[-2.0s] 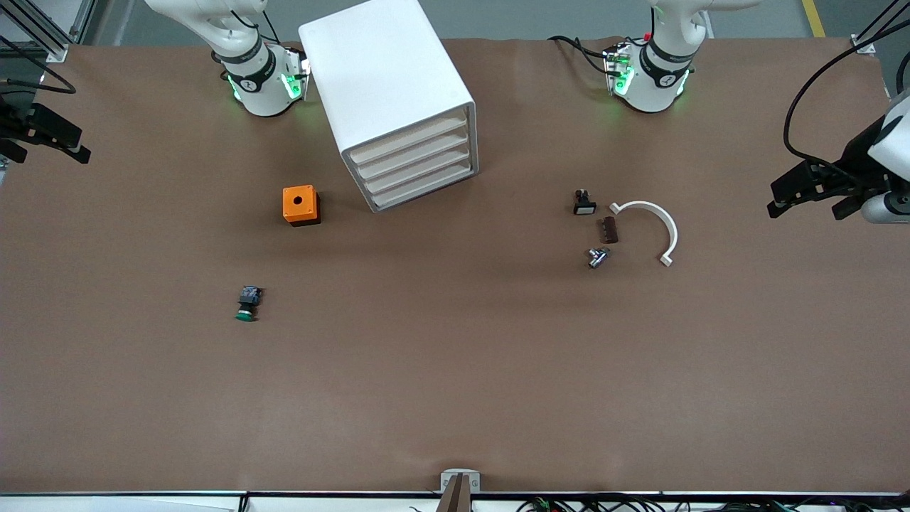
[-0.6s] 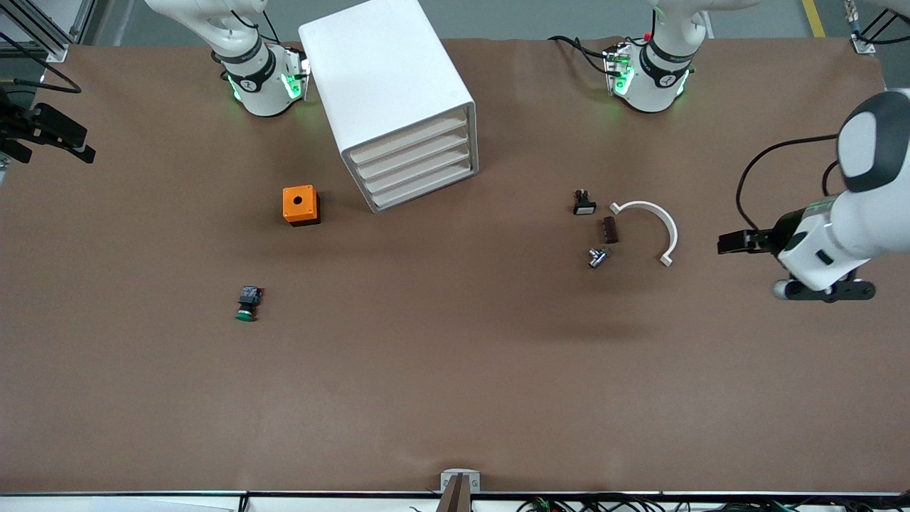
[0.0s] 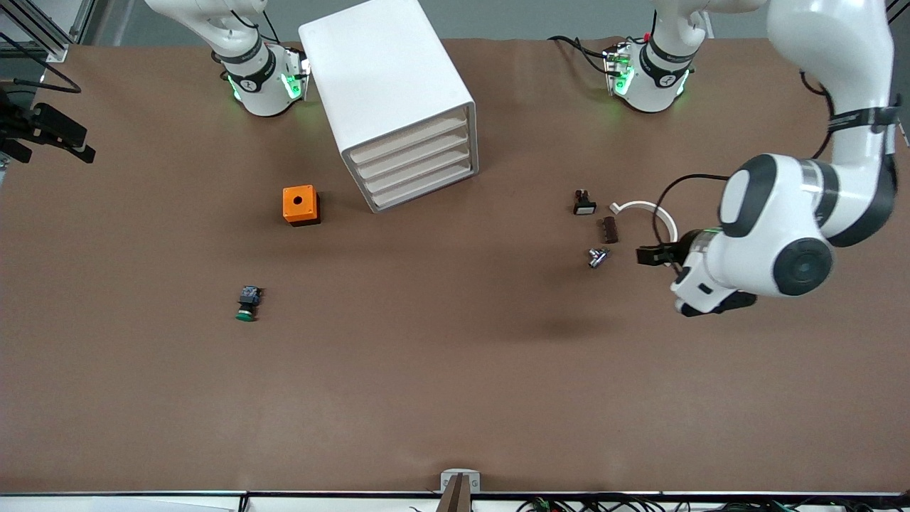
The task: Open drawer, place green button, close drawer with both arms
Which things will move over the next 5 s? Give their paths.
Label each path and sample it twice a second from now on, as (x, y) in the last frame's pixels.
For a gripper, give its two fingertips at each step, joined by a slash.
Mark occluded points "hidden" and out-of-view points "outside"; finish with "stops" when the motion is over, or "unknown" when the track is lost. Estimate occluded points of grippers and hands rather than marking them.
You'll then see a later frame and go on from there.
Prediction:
white drawer: (405, 151) (405, 151) (405, 151) (405, 151) (405, 151) (405, 151) (405, 151) (406, 152) (406, 154) (411, 165) (418, 179)
robot's left gripper: (642, 251)/(685, 242) (553, 239)/(587, 214) (496, 229)/(514, 195) (472, 218)/(479, 184) (451, 192)/(453, 171) (442, 178)/(442, 161) (435, 157)/(436, 144) (438, 148)/(438, 143) (441, 152)/(441, 149) (452, 176)/(452, 172) (462, 197)/(462, 193)
robot's right gripper: (32, 158)/(91, 158) (31, 158)/(91, 158) (23, 158)/(84, 158) (46, 186)/(103, 186) (74, 220)/(125, 222) (76, 236)/(126, 238) (143, 260)/(187, 265) (188, 275)/(228, 281) (223, 289)/(259, 296) (230, 294)/(265, 301) (231, 293)/(266, 300)

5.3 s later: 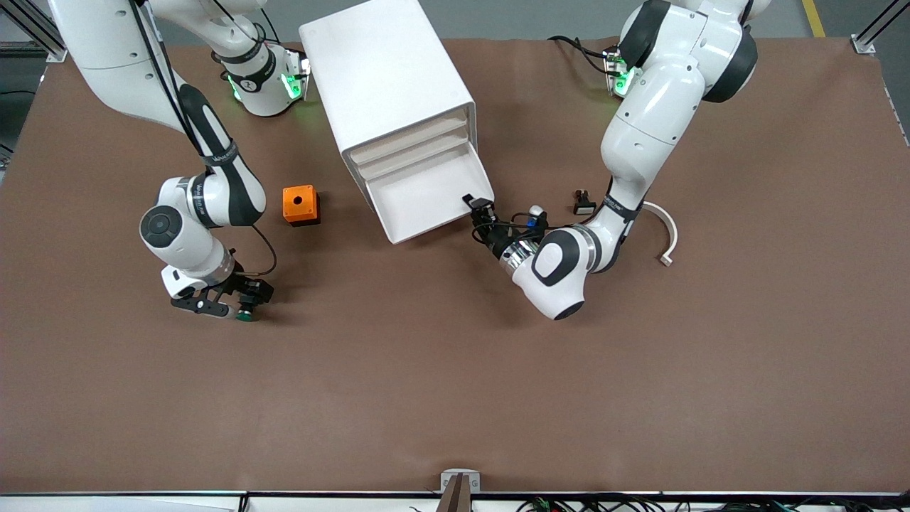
green push button: (249, 303) (249, 303) (245, 304) (255, 293) (323, 256) (391, 219) (417, 204) (430, 199) stops
robot's left gripper: (464, 200)/(464, 196) (467, 207)/(466, 201) (457, 228)/(459, 200) (464, 258)/(478, 222) (467, 272)/(491, 238) (484, 314)/(512, 284) (486, 326)/(517, 300) (477, 313)/(509, 290) (464, 294)/(498, 274) (462, 286)/(497, 268) (459, 283)/(495, 267)
robot's right gripper: (231, 292)/(265, 299) (238, 292)/(263, 297) (239, 294)/(255, 297) (254, 277)/(270, 284) (349, 231)/(364, 241) (402, 201)/(415, 212) (422, 189)/(433, 202) (437, 186)/(446, 199) (437, 185)/(446, 198) (424, 183)/(446, 210) (363, 204)/(396, 232)

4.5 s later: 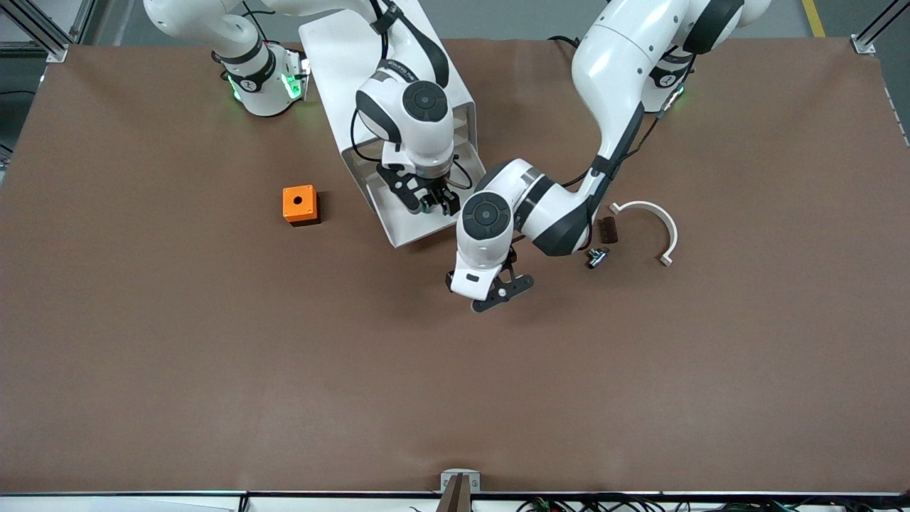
white drawer: (424, 191) (424, 191) (424, 191) (423, 189) (418, 177) (409, 160) (408, 157) stops
robot's left gripper: (462, 286)/(497, 268) (459, 282)/(494, 266) (452, 267)/(487, 253) (428, 239)/(464, 229) (423, 226)/(459, 216) (411, 207)/(446, 198) (405, 189)/(439, 180) (403, 187)/(437, 178) (409, 224)/(445, 210) (476, 287)/(510, 264) (525, 314)/(556, 287)
robot's right gripper: (422, 184)/(446, 210) (359, 205)/(392, 232) (230, 210)/(274, 229) (95, 208)/(148, 212) (50, 195)/(106, 196) (46, 195)/(104, 196) (58, 194)/(115, 197) (59, 185)/(118, 189) (19, 149)/(81, 152) (25, 145)/(85, 148) (28, 147)/(87, 149)

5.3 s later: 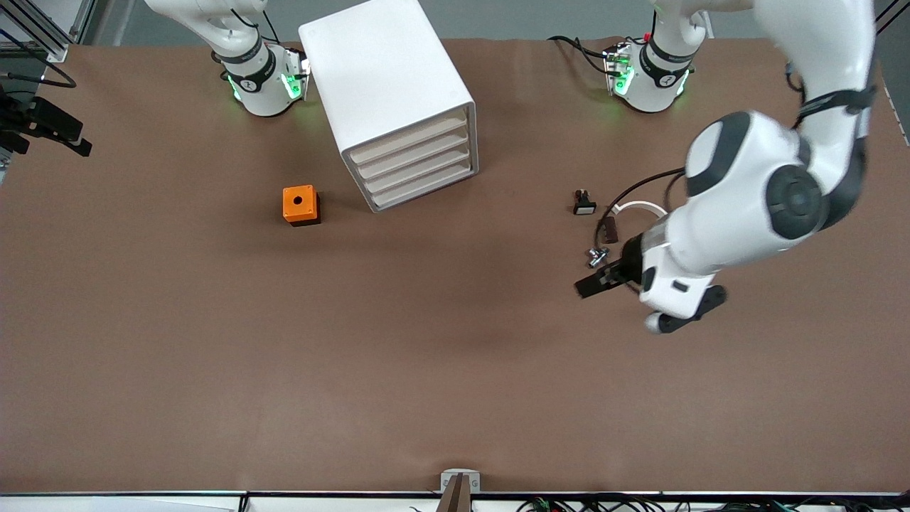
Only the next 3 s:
robot's left gripper: (578, 290)/(617, 271) (683, 234)/(733, 229) (723, 214)/(774, 212) (736, 199)/(789, 196) (744, 188)/(797, 186) (760, 182)/(815, 180) (776, 175)/(833, 172)

